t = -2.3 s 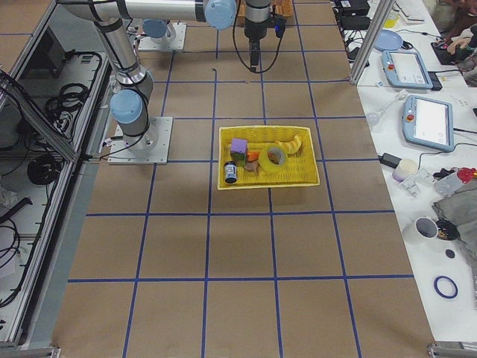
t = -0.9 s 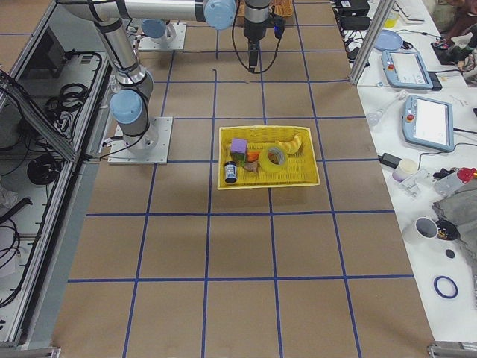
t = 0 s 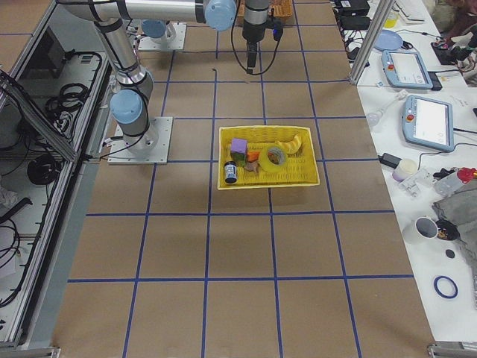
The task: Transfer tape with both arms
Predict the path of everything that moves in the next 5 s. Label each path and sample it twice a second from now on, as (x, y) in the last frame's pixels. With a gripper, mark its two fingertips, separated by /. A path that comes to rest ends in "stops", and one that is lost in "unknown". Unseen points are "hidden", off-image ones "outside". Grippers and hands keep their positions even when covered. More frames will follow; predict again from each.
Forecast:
yellow tape roll: (273, 158) (273, 158) (273, 158) (273, 158) (273, 158) (273, 158) (274, 152) (276, 144) (278, 135) (269, 116) (258, 95)
robot's right gripper: (249, 59)/(249, 73) (249, 58)/(249, 73) (253, 63)/(253, 78) (270, 90)/(268, 106) (281, 123)/(281, 139) (281, 137)/(280, 153) (274, 140)/(272, 153) (273, 145)/(272, 149) (280, 129)/(279, 133) (280, 89)/(278, 92) (266, 77)/(264, 79)

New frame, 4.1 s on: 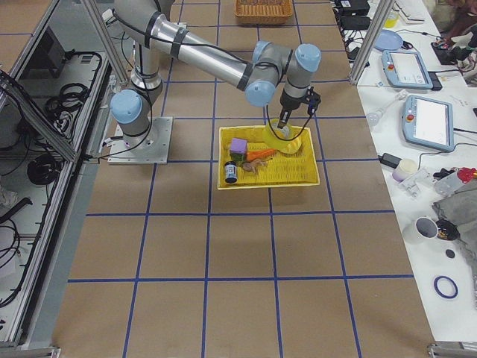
yellow tape roll: (278, 134) (267, 113) (256, 92) (246, 73) (242, 68) stops
robot's left gripper: outside outside outside outside outside outside outside outside/(251, 3) (250, 15)/(249, 23) (246, 37)/(246, 45) (245, 48)/(244, 56)
robot's right gripper: (281, 124)/(280, 128) (278, 85)/(277, 88) (263, 76)/(261, 79) (253, 67)/(250, 69) (248, 62)/(246, 64) (247, 58)/(244, 61) (252, 52)/(244, 62) (261, 64)/(255, 76) (264, 64)/(259, 78) (264, 63)/(260, 77) (264, 59)/(263, 73)

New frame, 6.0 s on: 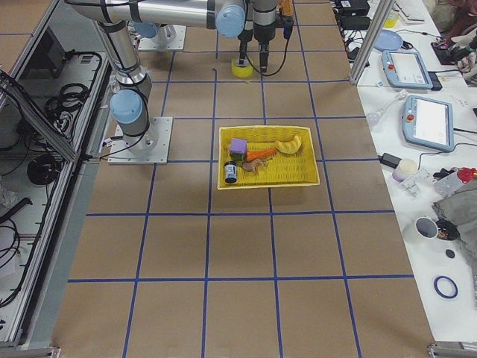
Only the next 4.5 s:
yellow tape roll: (242, 67) (249, 56) hidden hidden hidden hidden hidden hidden hidden hidden
robot's left gripper: (241, 59)/(241, 64) (249, 52)/(248, 54) (262, 21)/(262, 23) outside outside outside/(265, 2) outside/(270, 0) outside/(272, 5) outside outside

